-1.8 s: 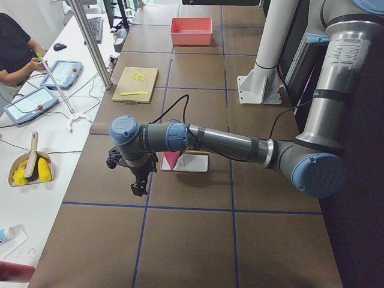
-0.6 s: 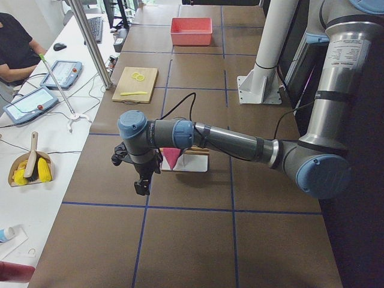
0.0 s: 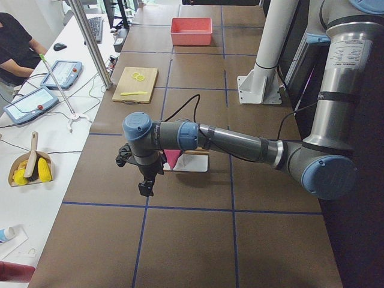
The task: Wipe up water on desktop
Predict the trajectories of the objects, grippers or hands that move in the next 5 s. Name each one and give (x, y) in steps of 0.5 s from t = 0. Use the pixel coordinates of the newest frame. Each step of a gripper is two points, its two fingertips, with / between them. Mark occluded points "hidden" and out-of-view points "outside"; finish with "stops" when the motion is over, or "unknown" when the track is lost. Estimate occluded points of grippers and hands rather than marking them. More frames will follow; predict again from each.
pink cloth: (173, 155) (173, 155) (173, 155) (173, 155) (173, 155) (173, 154) (172, 150) (171, 138) (176, 110) (180, 91) (182, 78)
robot's left gripper: (152, 194)/(161, 175) (161, 166)/(168, 148) (174, 155)/(179, 140) (179, 157)/(183, 143) (180, 156)/(183, 147) (180, 156)/(182, 149) (178, 148)/(178, 147) (175, 135)/(176, 135) (177, 106)/(177, 105) (193, 79)/(193, 78) (191, 68)/(191, 67)
robot's right gripper: (191, 5)/(190, 0) (191, 5)/(190, 0) (192, 5)/(190, 1) (192, 5)/(190, 1) (192, 5)/(191, 1) (192, 5)/(191, 1) (192, 5)/(191, 1) (192, 6)/(191, 1) (192, 6)/(190, 4) (191, 7)/(189, 6) (186, 18)/(184, 16)

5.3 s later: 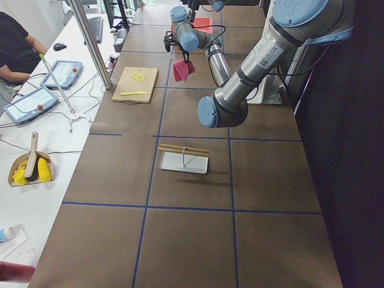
pink cloth: (183, 70) (188, 64) (189, 61) (190, 59) (192, 59) (194, 58) (196, 58) stops
robot's left gripper: (188, 63)/(188, 62) (193, 56)/(192, 55) (192, 52)/(192, 52) (193, 51)/(193, 51) (195, 50)/(195, 49) (197, 49)/(197, 49) (200, 49)/(199, 49) (202, 49)/(201, 49) (202, 48)/(202, 48) (203, 47)/(202, 46) (202, 44)/(198, 37)
robot's right gripper: (188, 28)/(186, 26) (192, 36)/(189, 34) (195, 44)/(190, 41) (199, 49)/(192, 44) (202, 52)/(194, 46) (203, 54)/(196, 48) (202, 55)/(196, 49) (202, 55)/(196, 49) (200, 55)/(197, 52) stops

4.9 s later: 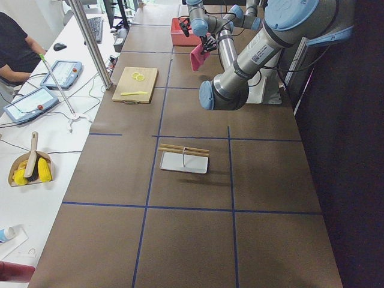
pink cloth: (199, 57) hidden hidden hidden hidden hidden hidden hidden (199, 77) hidden hidden
robot's left gripper: (203, 44)/(199, 38) (195, 51)/(190, 38) (181, 69)/(179, 55) (175, 85)/(174, 71) (175, 88)/(174, 74) (174, 88)/(174, 74) (174, 88)/(174, 74) (173, 89)/(172, 75) stops
robot's right gripper: (199, 53)/(198, 53) (196, 53)/(196, 52) (191, 48)/(191, 47) (197, 46)/(197, 46) (199, 63)/(199, 62) (197, 76)/(197, 76) (193, 63)/(194, 63) (196, 62)/(196, 62) (198, 74)/(198, 73) (197, 70)/(197, 70) (199, 56)/(199, 55)

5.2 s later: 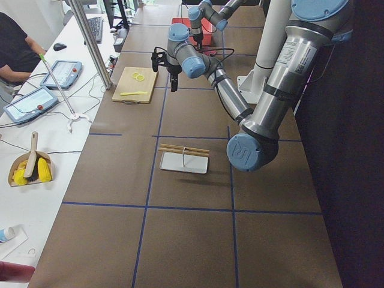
pink cloth: hidden hidden hidden hidden hidden (193, 13) (192, 21) (191, 31) stops
robot's left gripper: (173, 91)/(172, 77) (173, 91)/(172, 77) (173, 92)/(172, 77) (173, 92)/(173, 77) (173, 93)/(173, 78) (173, 93)/(173, 78) (173, 93)/(172, 78) (172, 97)/(172, 82) (163, 129)/(168, 115) (150, 179)/(160, 162) (154, 198)/(163, 178)
robot's right gripper: (200, 53)/(200, 53) (196, 65)/(197, 65) (197, 71)/(197, 71) (195, 53)/(195, 53) (189, 23)/(189, 23) (191, 8)/(191, 8) (189, 14)/(189, 14) (188, 15)/(188, 11) (186, 4)/outside outside outside

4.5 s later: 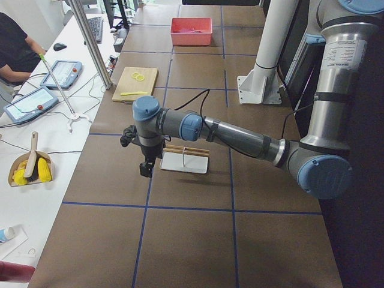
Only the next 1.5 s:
robot's left gripper: (150, 178)/(160, 161) (154, 198)/(163, 178) stops

